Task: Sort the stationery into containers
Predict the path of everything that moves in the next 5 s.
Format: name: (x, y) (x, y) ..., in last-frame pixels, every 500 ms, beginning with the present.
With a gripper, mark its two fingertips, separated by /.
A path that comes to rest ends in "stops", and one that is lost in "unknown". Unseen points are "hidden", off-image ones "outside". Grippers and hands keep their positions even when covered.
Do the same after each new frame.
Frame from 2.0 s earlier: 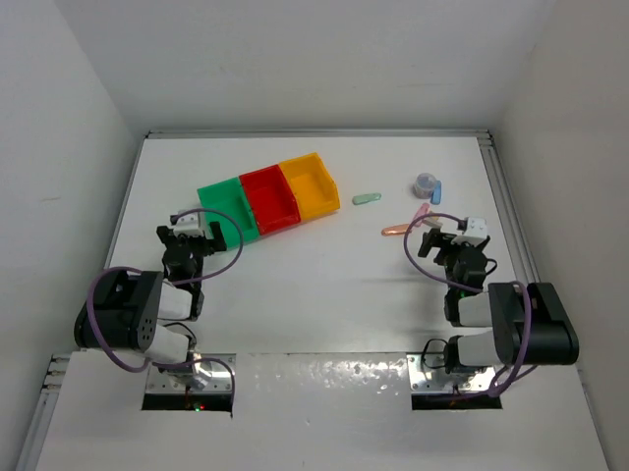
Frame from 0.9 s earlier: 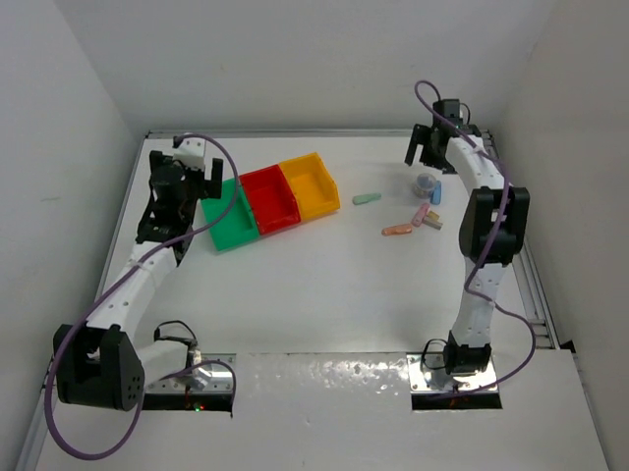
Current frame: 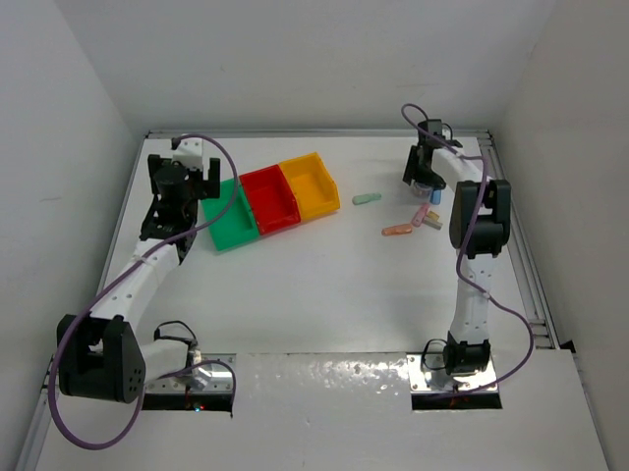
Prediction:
clear round tub: (423, 185) (393, 164) hidden hidden (312, 188) stops
robot's left gripper: (169, 169)/(209, 172) (164, 167)/(204, 168) (163, 171)/(203, 171) (164, 175)/(204, 174) (164, 175)/(205, 174) (165, 175)/(206, 174) (176, 172)/(216, 174) (190, 174)/(229, 181) stops
robot's right gripper: (413, 184)/(434, 189) (389, 169)/(409, 167) (304, 163)/(321, 156) (305, 186)/(321, 178) (306, 192)/(322, 184) (301, 189)/(321, 180) (299, 161)/(321, 151) (410, 158)/(439, 163) (431, 189)/(449, 193) (431, 197)/(440, 199) (436, 198)/(442, 198)

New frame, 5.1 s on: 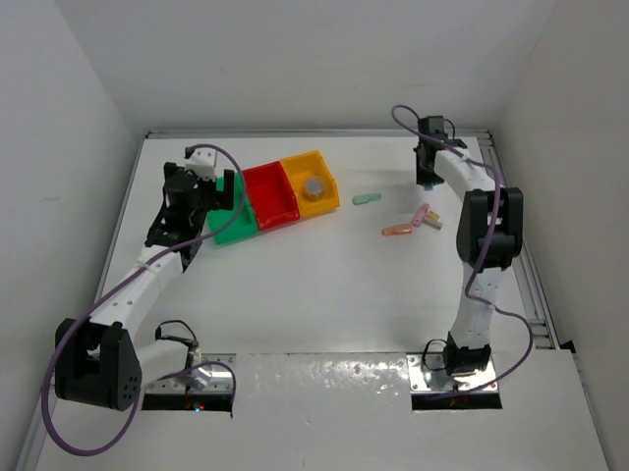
blue highlighter: (428, 180) hidden hidden hidden (278, 199) stops
robot's left gripper: (188, 178)/(227, 184) (178, 184)/(217, 183) (176, 194)/(215, 191) (176, 193)/(215, 190) (176, 192)/(215, 190) (175, 194)/(214, 191) (175, 197)/(214, 193) (175, 197)/(214, 193) (171, 198)/(210, 194) (159, 214)/(197, 205) (155, 210)/(193, 200)
robot's right gripper: (425, 183)/(432, 183) (281, 160)/(287, 157) (272, 191)/(278, 188) (268, 197)/(275, 194) (265, 193)/(277, 188) (399, 159)/(417, 171) (410, 206)/(424, 212) (414, 208)/(430, 213) (417, 210)/(429, 214) (419, 212)/(428, 214) (408, 208)/(412, 208)

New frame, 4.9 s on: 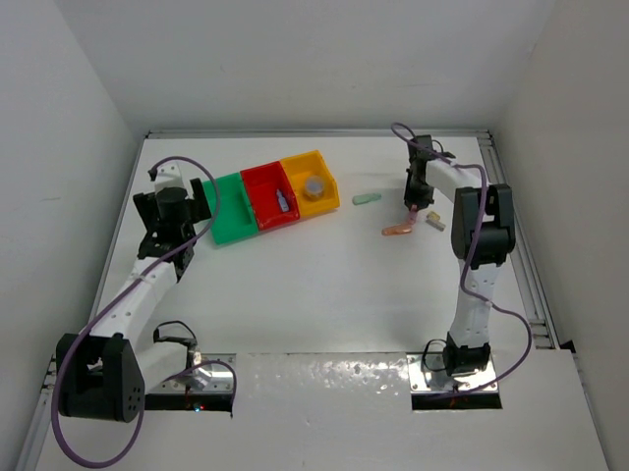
pink highlighter: (414, 212) (405, 210) (405, 213) (405, 212) hidden (274, 191) (263, 200) stops
robot's left gripper: (156, 210)/(193, 200) (154, 212)/(192, 203) (156, 228)/(196, 232) (142, 235)/(181, 232) (134, 242)/(171, 231) (143, 239)/(179, 230) (145, 234)/(181, 224) (145, 233)/(181, 223) (146, 230)/(184, 221) (145, 224)/(183, 216) (146, 224)/(183, 216)
robot's right gripper: (411, 210)/(416, 210) (398, 206)/(409, 207) (396, 214)/(413, 217) (403, 212)/(407, 212) (311, 138)/(316, 137) (271, 190)/(276, 188) (260, 196)/(275, 189) (278, 172)/(286, 169) (384, 231)/(402, 215) (387, 240)/(395, 223) (393, 235)/(395, 231)

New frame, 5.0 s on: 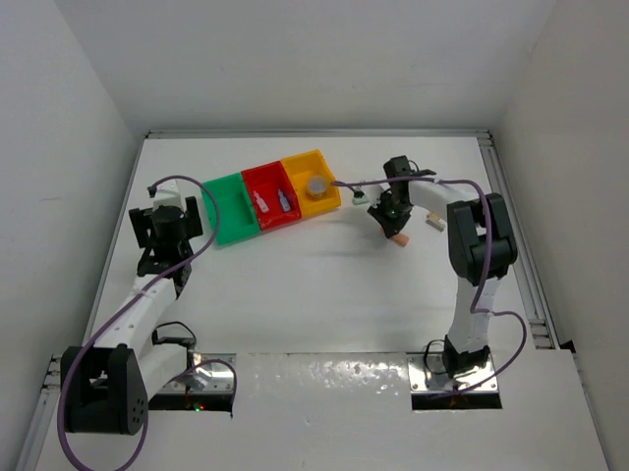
orange highlighter: (395, 235) (277, 150) (274, 187) (273, 192) stops
green highlighter: (367, 198) (367, 198) hidden (367, 198) hidden (367, 198) (365, 197) (364, 195) (367, 194) (343, 185) (280, 161)
robot's left gripper: (146, 224)/(183, 216) (116, 203)/(160, 194) (127, 233)/(168, 226) (130, 235)/(170, 228) stops
robot's right gripper: (388, 234)/(390, 231) (273, 143)/(277, 140) (269, 180)/(273, 178) (254, 187)/(271, 179) (334, 130)/(349, 137) (377, 178)/(388, 194) (359, 183)/(369, 199) (365, 193)/(367, 196) (366, 189)/(367, 190) (371, 193)/(372, 193) (289, 154)/(290, 154)

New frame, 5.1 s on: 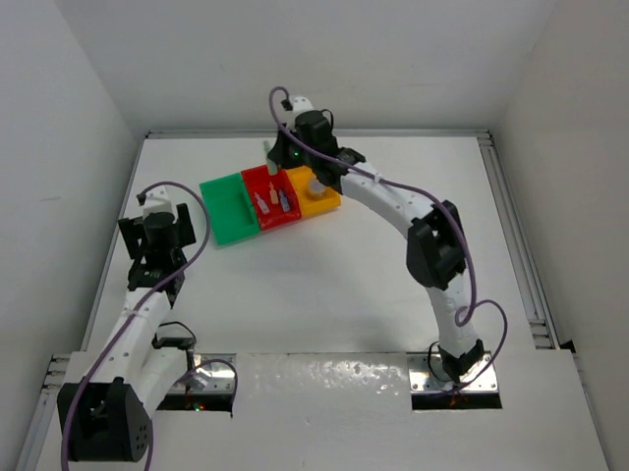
green highlighter: (269, 157) (267, 192) (267, 204) (267, 204) (267, 204) (267, 204) (267, 204) (267, 204) (267, 204) (267, 204) hidden
grey eraser: hidden (435, 225) hidden (435, 225) (436, 225) (436, 227) hidden hidden (270, 219) (263, 218) (260, 218)
small yellow eraser: hidden (433, 216) hidden (433, 216) (433, 216) hidden hidden hidden (450, 212) stops
robot's left gripper: (138, 235)/(177, 225) (155, 224)/(196, 225) (157, 229)/(197, 230) (155, 227)/(195, 225) (154, 227)/(193, 225) (150, 224)/(190, 221) (174, 208)/(206, 211) (255, 209)/(267, 231) (261, 213)/(268, 230) (263, 213)/(268, 228) (266, 222)/(267, 224)
robot's right gripper: (274, 154)/(275, 153) (266, 188)/(267, 188) (269, 184)/(277, 181) (412, 182)/(441, 186) (429, 221)/(457, 216) (435, 226)/(439, 225) (408, 217)/(410, 216) (287, 206)/(288, 203) (273, 220)/(273, 217) (269, 223)/(269, 220) (268, 224)/(268, 221)

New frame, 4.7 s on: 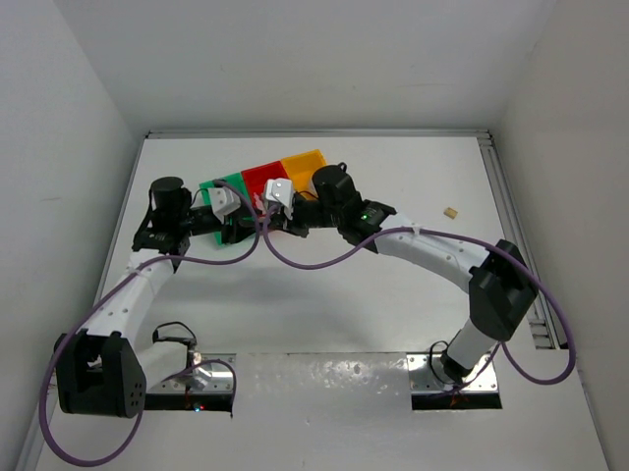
grey eraser: (261, 219) (258, 218) (241, 208) (226, 197) (226, 207) (224, 214) stops
small yellow eraser: (450, 212) (450, 212) (450, 212) (450, 212) (450, 212) (450, 212) (450, 212) (450, 212) (449, 213) hidden (298, 215)
robot's left gripper: (264, 215)/(267, 226) (265, 222)/(266, 225) (247, 212)/(249, 214) (218, 195)/(221, 196) (222, 204)/(232, 205) (211, 194)/(238, 193) (207, 155)/(236, 157) (200, 165)/(228, 166) (200, 165)/(229, 167) (231, 170)/(253, 183) (263, 179)/(283, 192)
robot's right gripper: (268, 225)/(268, 222) (267, 224)/(267, 221) (273, 226)/(282, 199) (302, 218)/(316, 195) (322, 209)/(340, 189) (356, 182)/(374, 176) (440, 183)/(468, 185) (440, 205)/(461, 214) (451, 211)/(454, 213) (380, 202)/(386, 200) (291, 212)/(294, 206)

